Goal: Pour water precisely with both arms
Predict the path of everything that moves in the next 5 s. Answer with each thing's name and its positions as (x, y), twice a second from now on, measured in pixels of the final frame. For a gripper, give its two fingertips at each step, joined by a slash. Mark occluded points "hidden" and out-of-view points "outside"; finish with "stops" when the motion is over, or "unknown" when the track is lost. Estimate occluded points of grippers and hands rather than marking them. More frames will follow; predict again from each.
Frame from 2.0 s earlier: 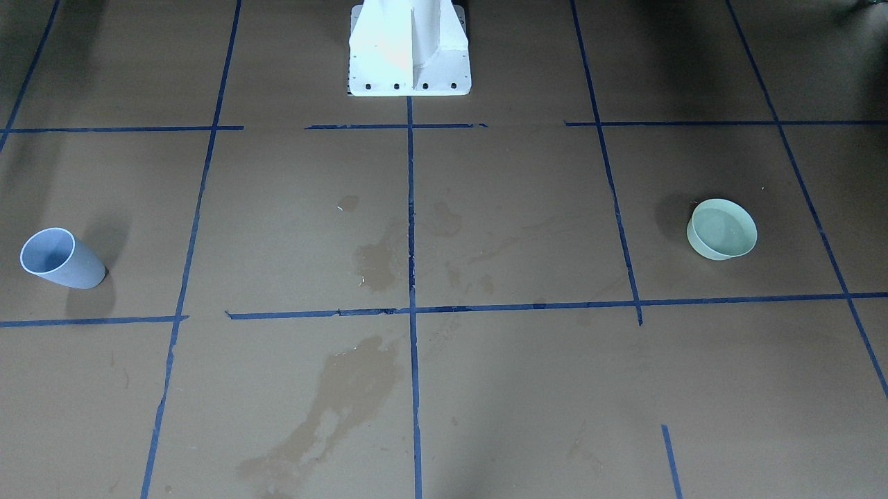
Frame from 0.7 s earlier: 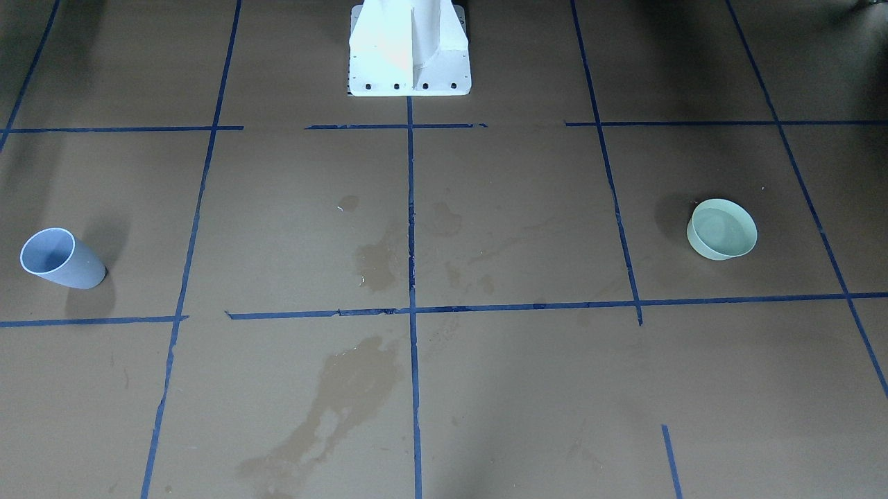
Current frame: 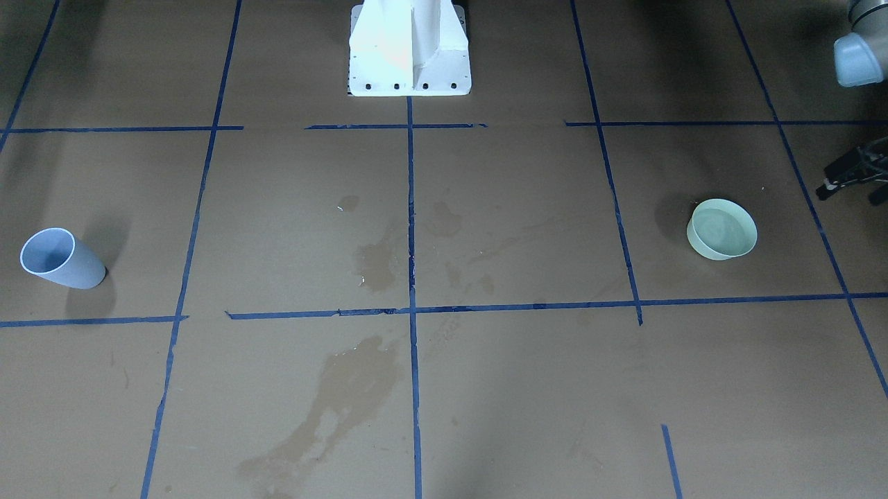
pale green bowl: (721, 229) (721, 229) (721, 229) (719, 228) (713, 226) (625, 227) (535, 228) (481, 232) (447, 238) (413, 244) (413, 244)
robot's left gripper: (871, 202)/(822, 196) (803, 220)/(762, 219) (767, 224)/(726, 223) (749, 227)/(731, 227) (735, 228)/(733, 228) (701, 234)/(699, 234) (579, 228)/(578, 228) (478, 232)/(476, 232) (450, 236)/(449, 236) (443, 242)/(442, 242) (456, 241)/(430, 243)

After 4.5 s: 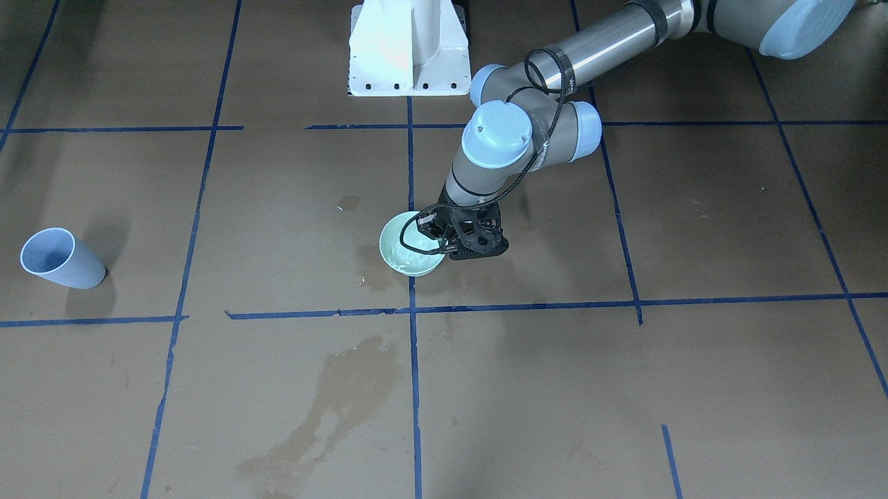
robot's left gripper: (443, 242)/(442, 242) (457, 241)/(430, 243) (504, 227)/(456, 232) (554, 211)/(505, 210) stops
robot's right gripper: outside outside outside outside outside (33, 191)/outside (62, 203)/(6, 216) (90, 229)/(35, 238) (108, 253)/(54, 261) (106, 257)/(50, 266) (101, 267)/(43, 274)

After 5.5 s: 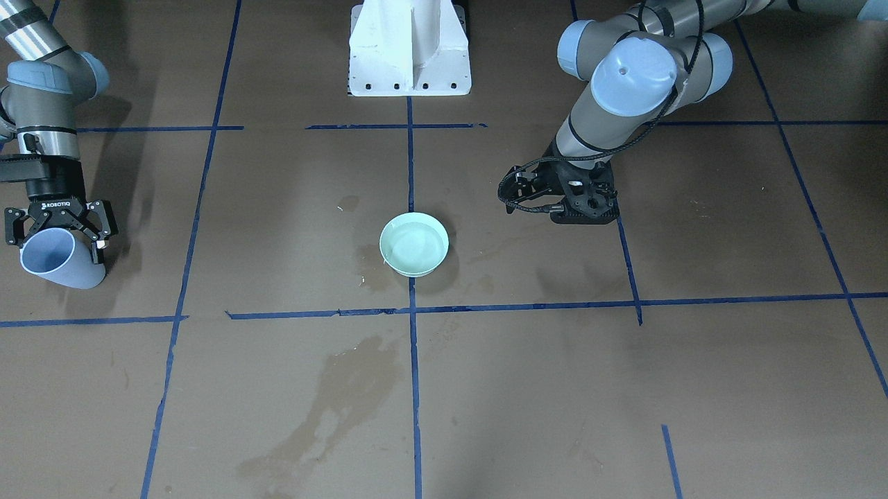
light blue cup: (62, 258) (64, 259) (61, 260) (59, 259) (62, 253) (117, 250) (200, 247) (256, 241) (297, 232) (337, 223) (345, 220)
robot's right gripper: (99, 270)/(41, 278) (106, 273)/(48, 281) (98, 280)/(49, 286) (92, 283)/(42, 289) (94, 279)/(37, 288) (136, 277)/(75, 285) (227, 277)/(170, 287) (318, 258)/(269, 264) (356, 247)/(315, 247) (354, 247)/(321, 242) (358, 243)/(337, 233)

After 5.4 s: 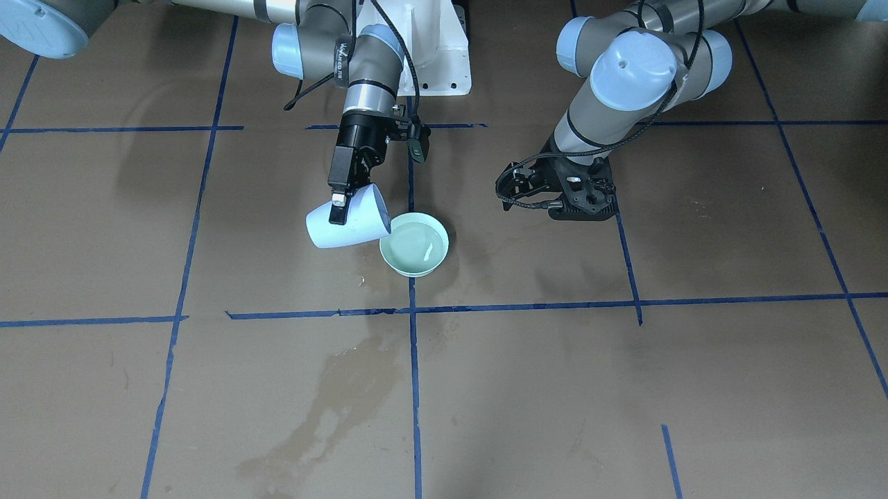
light blue cup: (350, 218) (350, 218) (350, 218) (350, 217) (351, 216) (352, 216) (355, 215) (363, 211) (370, 208) (341, 210) (290, 215)
robot's right gripper: (356, 243)/(344, 232) (354, 242)/(349, 231) (352, 242)/(352, 231) (351, 241)/(354, 231) (351, 241)/(355, 230) (351, 241)/(355, 230) (352, 240)/(356, 229) (362, 237)/(356, 225) (387, 235)/(353, 230) (405, 224)/(357, 226) (382, 229)/(333, 233)

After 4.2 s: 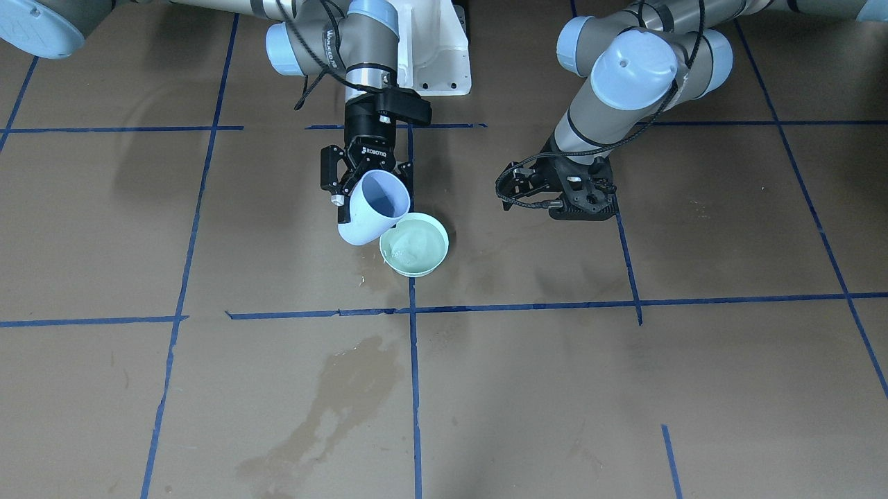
light blue cup: (373, 207) (322, 212) (272, 217) (214, 225) (143, 240) (71, 255) stops
robot's right gripper: (394, 232)/(353, 230) (406, 223)/(357, 227) (351, 233)/(301, 237) (240, 249)/(189, 254) (141, 265)/(91, 271) (108, 276)/(57, 283) (102, 280)/(52, 286) (105, 277)/(48, 284) (106, 274)/(47, 282) (105, 255)/(50, 266) (109, 225)/(59, 241)

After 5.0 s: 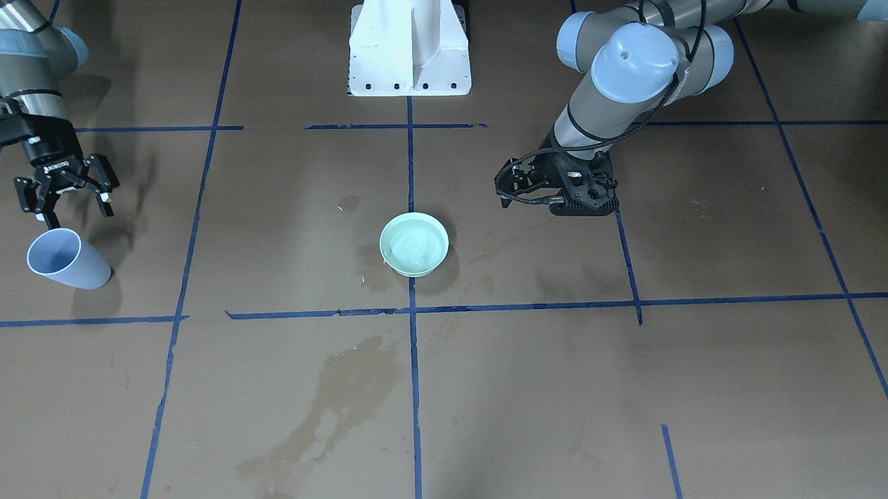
robot's left gripper: (553, 204)/(505, 204) (553, 204)/(504, 204) (548, 203)/(500, 203) (541, 201)/(492, 201) (529, 199)/(480, 199) (510, 204)/(461, 203) (489, 217)/(442, 219) (465, 233)/(420, 239) (460, 233)/(418, 240) (439, 237)/(434, 238) (437, 239)/(436, 239)
robot's right gripper: (108, 223)/(58, 239) (75, 195)/(28, 215) (40, 201)/outside outside outside outside outside outside stops

